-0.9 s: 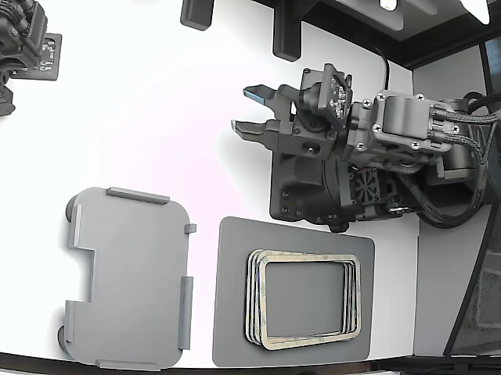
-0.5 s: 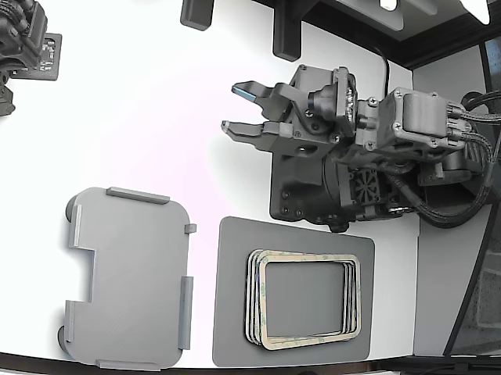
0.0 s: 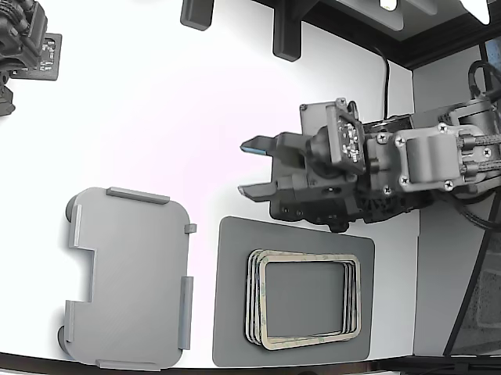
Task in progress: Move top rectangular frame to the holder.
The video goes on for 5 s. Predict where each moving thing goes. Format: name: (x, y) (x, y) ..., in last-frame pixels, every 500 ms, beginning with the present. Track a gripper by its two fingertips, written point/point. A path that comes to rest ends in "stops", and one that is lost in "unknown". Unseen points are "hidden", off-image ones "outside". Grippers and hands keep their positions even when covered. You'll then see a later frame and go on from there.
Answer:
beige rectangular frame: (312, 298) (312, 298) (312, 298) (312, 298) (312, 298) (312, 298) (312, 298) (314, 297) (317, 297) (261, 296) (189, 296)
right gripper: (241, 147)/(239, 189) (275, 228)/(276, 267) (281, 238)/(283, 272) (287, 247)/(290, 276) (291, 249)/(293, 274) (294, 249)/(296, 270) (297, 248)/(298, 266) (299, 250)/(299, 262) (300, 252)/(300, 259) (263, 254)/(263, 261) (217, 257)/(216, 263)

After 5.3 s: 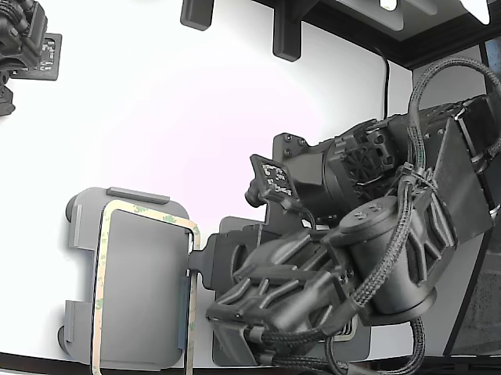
beige rectangular frame: (146, 295) (139, 277) (133, 280) stops
right gripper: (189, 259)/(189, 265) (179, 235)/(178, 241) (173, 241)/(172, 247) (171, 243)/(171, 249) (171, 243)/(170, 249) (171, 242)/(171, 250) (172, 242)/(171, 250) (183, 210)/(177, 224) (196, 171)/(183, 191) (209, 132)/(190, 158) (241, 89)/(227, 123)

